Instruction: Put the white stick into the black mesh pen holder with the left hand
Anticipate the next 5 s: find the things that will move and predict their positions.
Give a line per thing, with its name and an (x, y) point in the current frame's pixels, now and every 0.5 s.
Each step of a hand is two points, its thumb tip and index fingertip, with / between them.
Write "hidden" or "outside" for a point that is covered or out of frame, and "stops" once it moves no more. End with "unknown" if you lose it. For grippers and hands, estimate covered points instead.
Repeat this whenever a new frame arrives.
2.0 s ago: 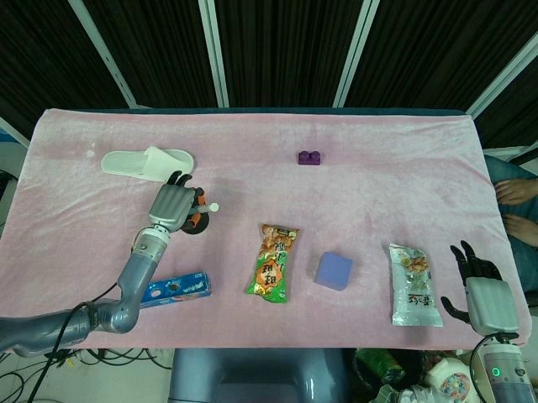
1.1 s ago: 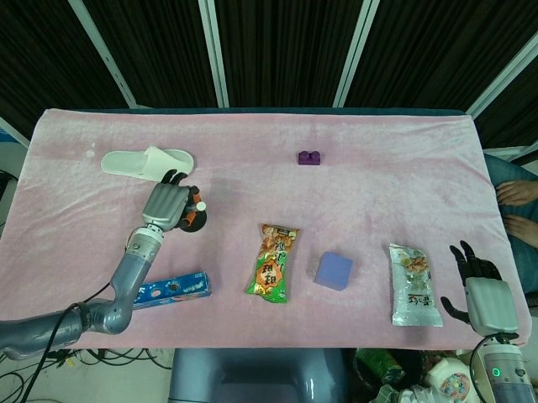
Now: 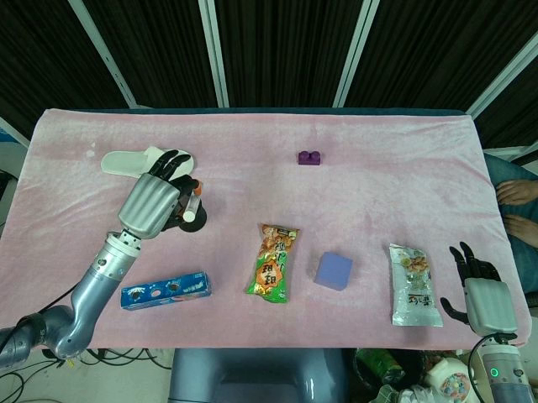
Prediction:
white-capped translucent stick: (193, 202) (195, 196) (211, 204) (223, 216) (201, 201) (214, 201) (213, 204) (203, 201) (190, 192) (215, 206) (210, 202)
left robot hand: (193, 203)/(198, 192) (191, 198)/(201, 186) (207, 210)/(215, 196) (222, 223)/(226, 209) (200, 209)/(205, 194) (207, 206)/(218, 193) (212, 211)/(217, 196) (206, 210)/(209, 194) (184, 197)/(194, 184) (216, 212)/(220, 197) (213, 211)/(216, 195)

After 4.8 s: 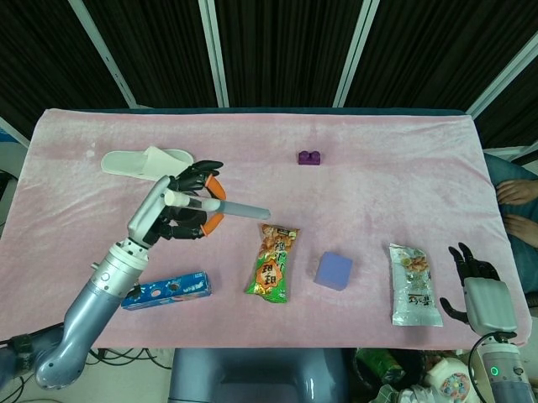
white-capped translucent stick: (218, 206) (198, 196) (185, 199) (172, 202) (172, 200) (179, 202) (185, 206) (183, 206) (187, 208) (191, 210) (194, 209)
left robot hand: (221, 215)/(224, 199) (202, 205)/(203, 189) (188, 207)/(189, 193) (173, 208)/(176, 196) (172, 207)/(175, 195) (179, 209)/(181, 197) (182, 211)/(185, 199) (180, 211)/(184, 199) (183, 213)/(187, 202) (186, 215)/(190, 203) (186, 215)/(192, 200)

